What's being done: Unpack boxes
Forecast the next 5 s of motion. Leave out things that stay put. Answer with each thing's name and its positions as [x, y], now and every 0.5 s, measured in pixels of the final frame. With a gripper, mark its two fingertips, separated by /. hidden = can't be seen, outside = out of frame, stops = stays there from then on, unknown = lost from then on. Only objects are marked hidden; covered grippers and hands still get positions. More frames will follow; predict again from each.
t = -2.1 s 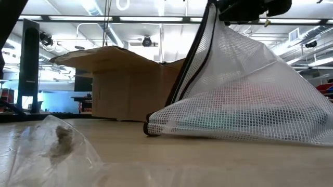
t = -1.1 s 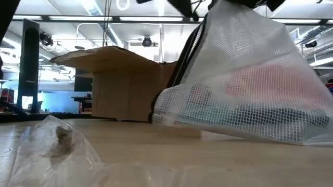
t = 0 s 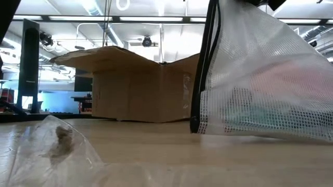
white mesh zipper pouch: [261, 81] [259, 83] [257, 86] [261, 89] [261, 90] [262, 90] [258, 85] [221, 60] [186, 55] [176, 75] [173, 81]
pink flower-shaped item: [289, 87] [287, 90] [285, 93] [290, 96] [290, 97] [291, 97] [288, 93] [239, 77] [188, 78] [173, 95] [171, 103]
teal and white toothpaste tube: [278, 118] [275, 119] [271, 120] [271, 121] [271, 121] [271, 121] [266, 114] [197, 71] [140, 55] [132, 75] [127, 83]
left gripper: outside outside outside [155, 34]/[167, 21] [155, 84]/[166, 70] [189, 122]/[194, 112] [196, 106]/[193, 101] outside outside [132, 28]/[135, 25] [128, 35]/[131, 32]
right gripper: [239, 0]/[235, 0] [228, 11]/[227, 9] [216, 21]/[218, 18] [217, 40]/[219, 36] [217, 45]/[220, 41] [217, 45]/[219, 41] [217, 37]/[219, 33] [229, 16]/[232, 13] [234, 21]/[237, 18] [224, 39]/[226, 36] [230, 43]/[230, 37]

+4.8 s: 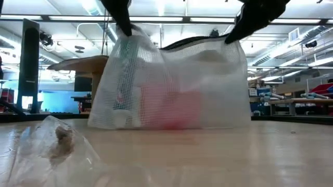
white mesh zipper pouch: [173, 82] [174, 80] [175, 79] [175, 79] [173, 79] [173, 79] [176, 81] [187, 84] [216, 82] [208, 99] [182, 103]
pink flower-shaped item: [171, 104] [171, 103] [171, 102] [171, 102] [171, 102] [171, 102] [175, 103] [185, 106] [191, 102] [177, 121] [148, 126]
teal and white toothpaste tube: [126, 83] [128, 82] [129, 82] [129, 82] [128, 82] [128, 82] [132, 83] [140, 90] [151, 111] [127, 117] [117, 113]
left gripper: [128, 36]/[131, 32] [129, 35]/[131, 32] [129, 34]/[132, 31] [129, 34]/[132, 31] [129, 34]/[132, 31] [129, 34]/[132, 31] [129, 34]/[132, 31] outside outside [198, 16]/[206, 7] [164, 20]/[174, 4]
right gripper: [225, 43]/[227, 39] [236, 43]/[236, 33] [244, 44]/[243, 28] [244, 45]/[244, 27] [239, 42]/[237, 28] [235, 39]/[232, 28] [234, 40]/[232, 30] [234, 43]/[232, 32] [234, 45]/[233, 37] [237, 64]/[235, 56] [245, 70]/[234, 63]

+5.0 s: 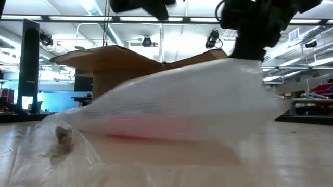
white mesh zipper pouch: [182, 103] [147, 104] [131, 106] [128, 109] [124, 111] [123, 113] [125, 113] [134, 112] [142, 111] [144, 110] [146, 110]
pink flower-shaped item: [148, 126] [122, 125] [112, 124] [112, 124] [112, 124] [109, 124] [109, 125] [114, 125] [120, 126] [122, 126] [125, 126]
teal and white toothpaste tube: [117, 113] [115, 113] [115, 114] [116, 116] [117, 117] [119, 119] [123, 120] [132, 120] [140, 120] [144, 121] [148, 121]
clear plastic wrap with brown patch: [56, 155] [56, 155] [56, 155] [56, 155] [56, 155] [56, 155] [56, 155] [56, 155] [56, 155] [61, 155] [66, 156]
left gripper: [164, 20]/[174, 4] outside outside outside [231, 125]/[228, 122] [232, 130]/[228, 127] [237, 132]/[233, 129] [248, 125]/[244, 123] [260, 119]/[256, 117] outside outside
right gripper: [245, 70]/[234, 63] [252, 65]/[236, 56] [263, 77]/[244, 70] [276, 102]/[256, 98] [290, 127]/[268, 126] [288, 130]/[268, 131] [282, 129]/[264, 130] [274, 129]/[261, 130] [266, 128]/[258, 130] [267, 127]/[258, 125] [267, 125]/[259, 120]

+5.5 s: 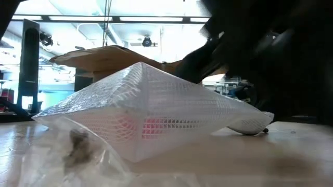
white mesh zipper pouch: [148, 110] [137, 109] [98, 109] [81, 114] [78, 115] [78, 115] [73, 119] [79, 118] [89, 117] [91, 117] [95, 116]
pink flower-shaped item: [127, 126] [120, 127] [90, 127] [76, 126] [73, 126] [73, 126] [67, 127] [73, 128] [82, 129] [83, 129] [85, 129]
teal and white toothpaste tube: [152, 122] [135, 120] [75, 114] [56, 112] [52, 112] [52, 112] [48, 113] [51, 112] [56, 111] [57, 111] [59, 110]
left gripper: outside outside [129, 94]/[132, 88] [112, 81]/[133, 70] [234, 87]/[276, 73] [203, 85]/[196, 82] [179, 142]/[173, 138] [201, 152]/[195, 148] [227, 152]/[217, 144] [233, 151]/[221, 142] [241, 148]/[227, 138]
right gripper: [268, 124]/[260, 114] [262, 119]/[253, 109] [234, 105]/[224, 97] [206, 111]/[202, 107] [243, 115]/[212, 118] [256, 134]/[226, 133] [254, 133]/[225, 132] [255, 125]/[229, 133] [252, 121]/[241, 108] [255, 121]/[252, 101] [273, 141]/[256, 129]

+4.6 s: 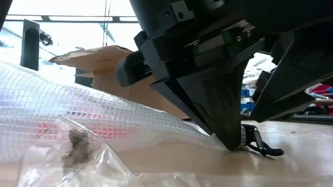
white mesh zipper pouch: [91, 117] [96, 115] [98, 115] [98, 115] [99, 115] [99, 115] [99, 114] [108, 111] [102, 123] [97, 97] [101, 88]
pink flower-shaped item: [83, 129] [85, 129] [86, 129] [87, 129] [88, 129] [88, 129] [89, 129] [96, 130] [84, 132] [87, 126] [93, 125]
teal and white toothpaste tube: [57, 111] [60, 110] [60, 110] [60, 110] [60, 110] [60, 110] [60, 110] hidden hidden [88, 112] [97, 110]
left gripper: [233, 151]/[221, 142] [243, 148]/[228, 138] [249, 149]/[230, 137] [249, 148]/[230, 136] [249, 147]/[230, 136] [250, 146]/[230, 135] [252, 143]/[233, 132] [280, 132]/[261, 121] [276, 163]/[257, 152] [225, 98]/[210, 89] [225, 79]/[213, 69]
right gripper: [256, 122]/[254, 101] [277, 146]/[256, 136] [258, 132]/[253, 128] [267, 129]/[256, 125] [276, 126]/[259, 123] [280, 128]/[260, 124] [265, 149]/[257, 140] [255, 133]/[250, 128] [240, 135]/[236, 131] [221, 139]/[218, 133] [214, 137]/[211, 130]

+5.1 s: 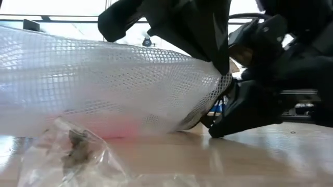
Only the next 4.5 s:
white mesh zipper pouch: [101, 86] [108, 79] [124, 62] [139, 48] [155, 52] [154, 53] [147, 50] [154, 52] [168, 58] [173, 59]
pink flower-shaped item: [94, 125] [100, 123] [114, 97] [126, 71] [128, 82] [127, 86] [123, 78] [129, 75] [148, 90] [161, 96]
teal and white toothpaste tube: [99, 110] [110, 109] [124, 113] [138, 118] [151, 120] [150, 121] [147, 119] [154, 119] [161, 122] [163, 122]
left gripper: [225, 75]/[213, 64] [238, 76]/[227, 66] outside outside outside outside outside outside outside outside
right gripper: [212, 137]/[209, 130] [212, 136]/[209, 129] [216, 82]/[214, 73] [222, 24]/[220, 12] [237, 32]/[234, 23] [245, 43]/[241, 32] [249, 33]/[241, 21] [246, 35]/[236, 20] [249, 53]/[236, 41] [248, 53]/[238, 44]

